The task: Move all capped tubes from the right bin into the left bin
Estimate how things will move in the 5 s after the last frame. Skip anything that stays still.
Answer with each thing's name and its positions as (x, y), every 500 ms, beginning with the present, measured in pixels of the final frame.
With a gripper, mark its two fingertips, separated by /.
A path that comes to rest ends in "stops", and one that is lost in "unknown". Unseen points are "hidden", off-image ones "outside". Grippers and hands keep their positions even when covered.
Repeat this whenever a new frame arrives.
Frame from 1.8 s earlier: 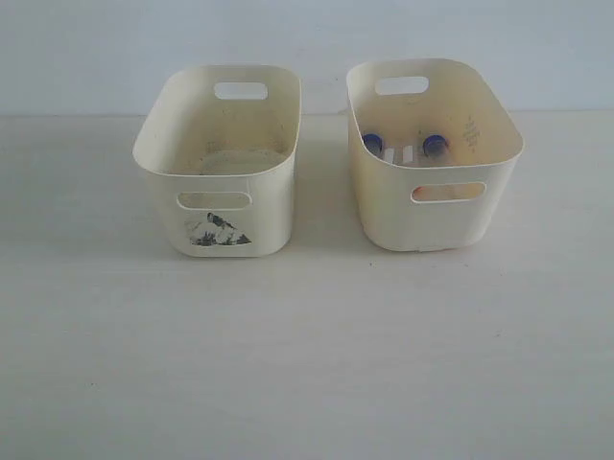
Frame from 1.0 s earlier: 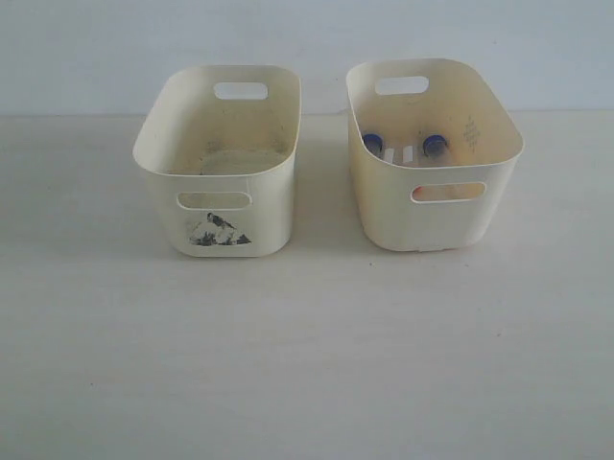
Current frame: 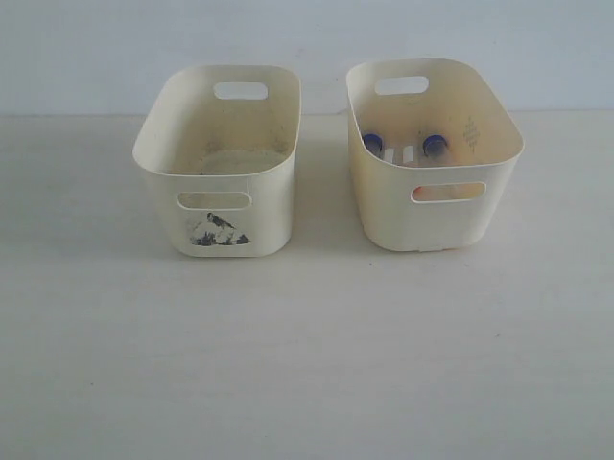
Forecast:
robot's right gripper: outside outside outside outside (426, 50)/(426, 50) (413, 118)/(413, 118) (406, 140)/(406, 140) (379, 156)/(421, 155) (389, 152)/(415, 152) (396, 167)/(419, 167) (396, 162)/(420, 162)

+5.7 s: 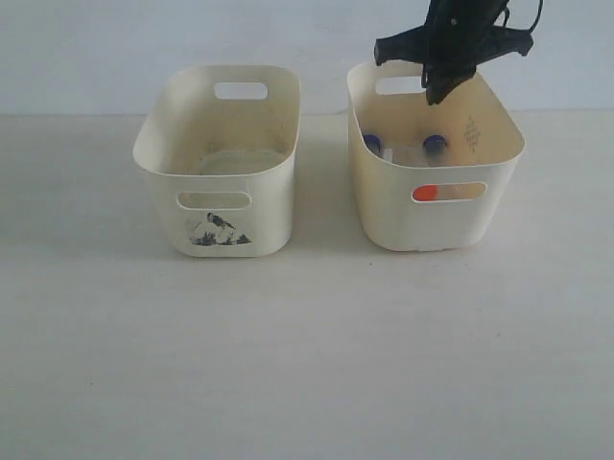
orange-capped tube: (421, 175) (418, 175) (417, 175) (415, 175) (416, 175) (420, 173) (420, 156) (398, 107) (288, 124) (237, 160) (233, 187)
robot's right gripper: (423, 93)/(423, 93) (404, 148)/(436, 144) (404, 145)/(432, 143) (396, 107)/(426, 106) (394, 149)/(422, 147) (396, 178)/(424, 176) (397, 180)/(423, 178) (393, 63)/(422, 63) (229, 56)/(258, 53) (277, 68)/(279, 68) (400, 56)/(401, 56)

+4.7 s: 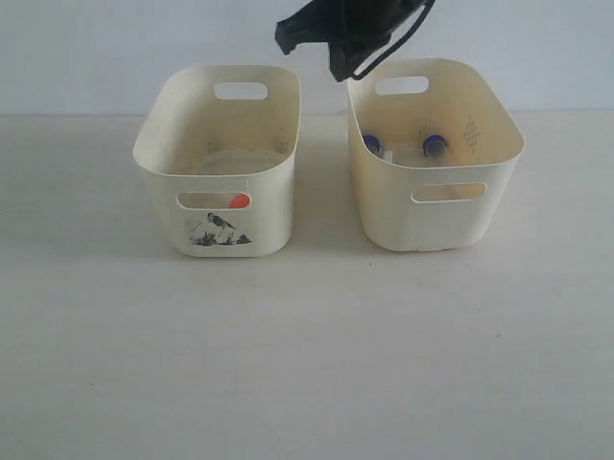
orange-capped tube: (390, 173) (390, 173) (390, 173) (390, 173) (392, 172) (396, 167) (400, 162) (376, 97) (302, 57) (192, 73) hidden
blue-capped tube: (439, 160) (439, 160) (439, 160) (439, 160) (439, 160) hidden hidden hidden (426, 158) stops
robot's right gripper: (331, 69)/(332, 69) (405, 84)/(406, 84) (407, 125)/(409, 125) (407, 157)/(408, 157) (395, 169)/(397, 169) (363, 173)/(423, 175) (375, 185)/(402, 187) (390, 101)/(421, 101) (272, 51)/(301, 58) (180, 82)/(219, 78) (300, 82)/(300, 82)

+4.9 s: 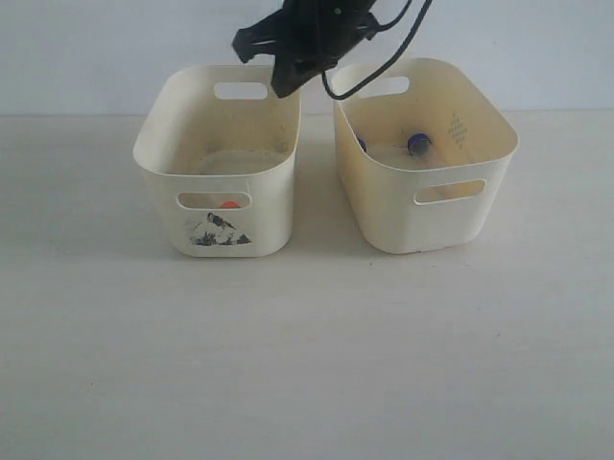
robot's right gripper: (268, 84)/(268, 84) (385, 59)/(385, 59) (393, 98)/(393, 98) (389, 121)/(389, 121) (394, 122)/(394, 122) (387, 147)/(387, 147) (356, 146)/(392, 148) (333, 144)/(371, 153) (332, 113)/(371, 121) (359, 114)/(380, 120) (353, 145)/(384, 153)

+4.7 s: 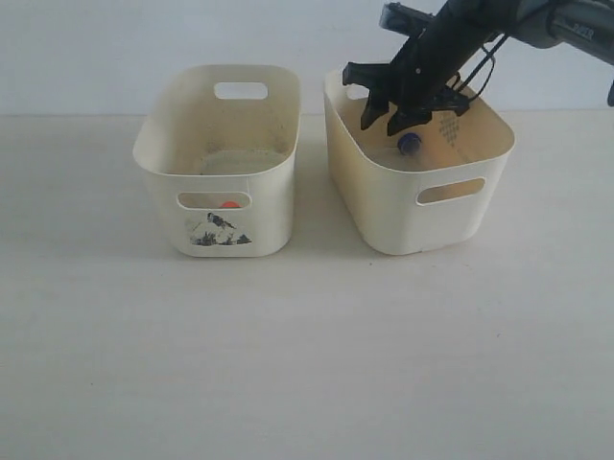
plain cream bin: (416, 158) (416, 158) (414, 158) (411, 157) (411, 157) (411, 158) (411, 158) (406, 158) (399, 159) stops
robot's right gripper: (356, 117)/(382, 124) (343, 148)/(387, 158) (338, 164)/(384, 173) (362, 175)/(363, 175) (367, 131)/(367, 131) (362, 138)/(380, 138) (341, 158)/(385, 162) (325, 162)/(369, 172) (321, 174)/(365, 175) (327, 176)/(371, 175) (321, 177)/(365, 179)

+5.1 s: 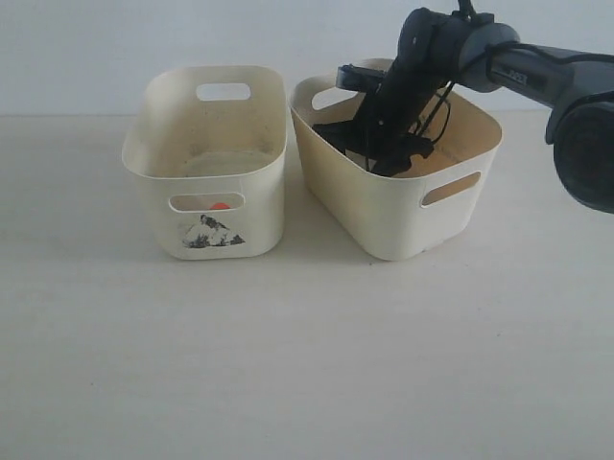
plain cream bin: (396, 159) (387, 157) (393, 165) (390, 165) (405, 171) (417, 175) stops
blue-capped tube: hidden (334, 175) hidden (342, 183) (364, 164) (341, 105) (277, 39) (212, 140) (187, 170) stops
robot's right gripper: (321, 176)/(364, 179) (322, 179)/(349, 181) (322, 184)/(362, 185) (325, 190)/(345, 191) (360, 173)/(381, 169) (369, 72)/(394, 69) outside (223, 29)/(226, 28) (398, 73)/(398, 73) (408, 131)/(408, 131) (407, 162)/(407, 162)

